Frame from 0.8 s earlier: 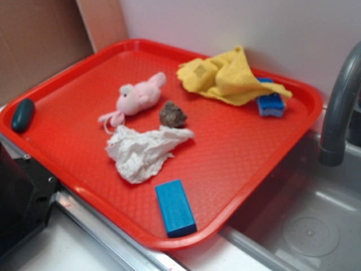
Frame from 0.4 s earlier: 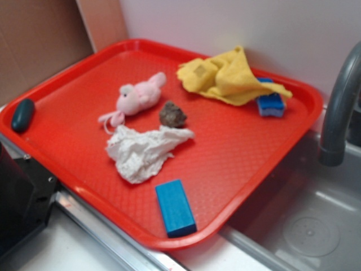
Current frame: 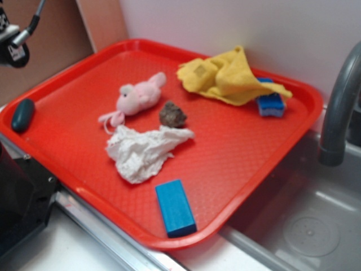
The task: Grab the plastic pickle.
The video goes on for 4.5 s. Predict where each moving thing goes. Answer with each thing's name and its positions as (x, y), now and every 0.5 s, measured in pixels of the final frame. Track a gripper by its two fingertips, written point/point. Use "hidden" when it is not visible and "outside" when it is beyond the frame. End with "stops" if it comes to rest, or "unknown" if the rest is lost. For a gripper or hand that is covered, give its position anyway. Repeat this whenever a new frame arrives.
dark green plastic pickle: (23, 115) (23, 115) (23, 115) (23, 115) (23, 115) (31, 116) (37, 117) (37, 107) (18, 53) (16, 11)
black robot gripper: (0, 64)/(12, 63) (0, 78)/(16, 77) (0, 91)/(20, 90) (0, 100)/(30, 99) (0, 112)/(34, 111) (16, 118)/(51, 117) (23, 118)/(52, 118) (25, 108)/(49, 107) (7, 53)/(31, 52) (4, 10)/(30, 11)

